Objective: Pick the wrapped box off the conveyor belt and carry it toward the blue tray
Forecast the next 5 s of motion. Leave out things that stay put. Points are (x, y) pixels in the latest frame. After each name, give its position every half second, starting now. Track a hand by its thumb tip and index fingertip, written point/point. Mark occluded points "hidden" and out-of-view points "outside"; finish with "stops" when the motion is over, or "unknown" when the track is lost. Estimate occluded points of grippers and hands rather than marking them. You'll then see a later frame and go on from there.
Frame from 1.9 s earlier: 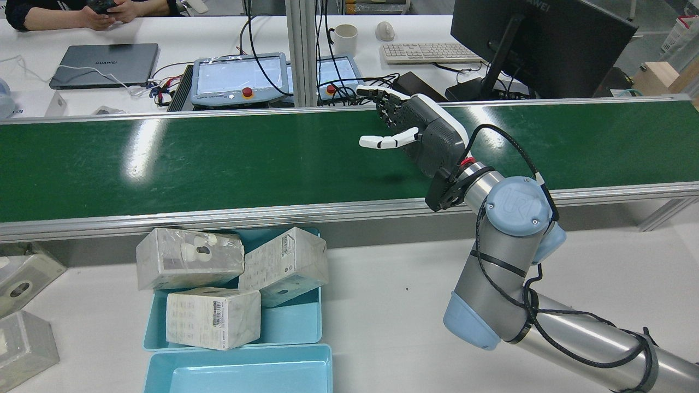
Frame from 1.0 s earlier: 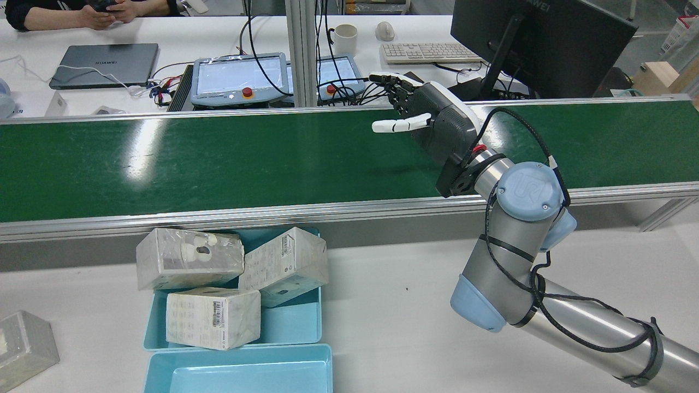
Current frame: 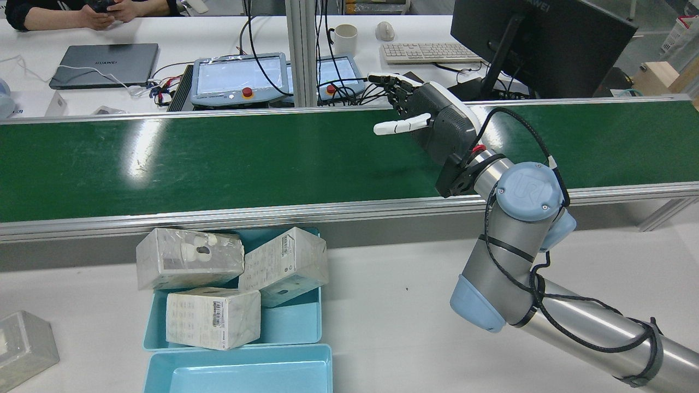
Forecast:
wrapped white box: hidden hidden hidden hidden (3, 137) (14, 136) (28, 134) (52, 132) (75, 130) (85, 130) (113, 129)
robot hand: (375, 129)/(368, 76) (372, 132)/(366, 80) (372, 132)/(365, 80) (372, 133)/(364, 81) (371, 133)/(364, 82) (367, 134)/(361, 84) (367, 135)/(362, 86) (374, 132)/(369, 83) (382, 129)/(377, 81) (383, 131)/(379, 82) (386, 129)/(383, 81)

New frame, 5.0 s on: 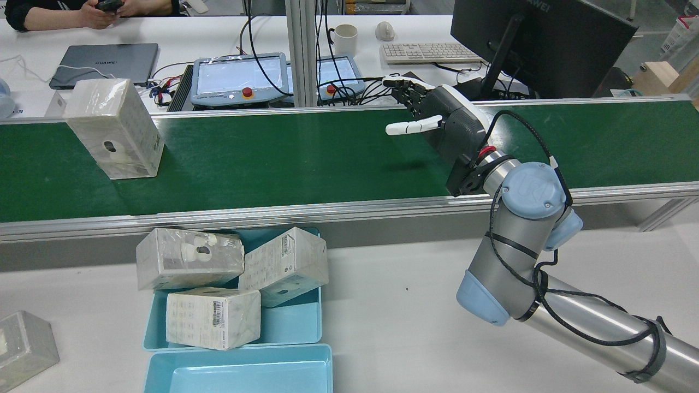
wrapped white box: (115, 129) (133, 128) (152, 127) (172, 126) (201, 125) (224, 124) (242, 123) (260, 122) (287, 121) (302, 121) (324, 120)
human hand on the left: (96, 3)/(115, 15) (98, 2)/(114, 7) (99, 2)/(114, 3) (104, 1)/(119, 1) stops
human hand on the right: (121, 1)/(116, 11) (127, 1)/(121, 9) (130, 2)/(123, 10) stops

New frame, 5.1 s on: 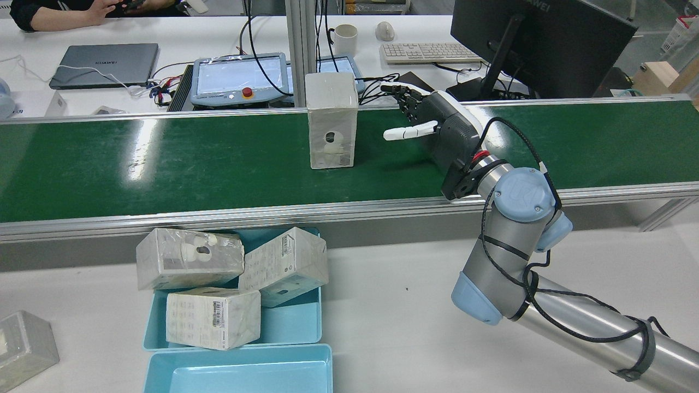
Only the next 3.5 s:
wrapped white box: (331, 120) (351, 119) (369, 119) (386, 118) (389, 118) (322, 130) (256, 159) (230, 178)
robot hand: (384, 135)/(381, 87) (384, 135)/(381, 88) (384, 135)/(381, 89) (383, 133)/(383, 93) (382, 135)/(380, 91) (323, 152)/(316, 101) (260, 185)/(250, 129) (235, 204)/(224, 146)

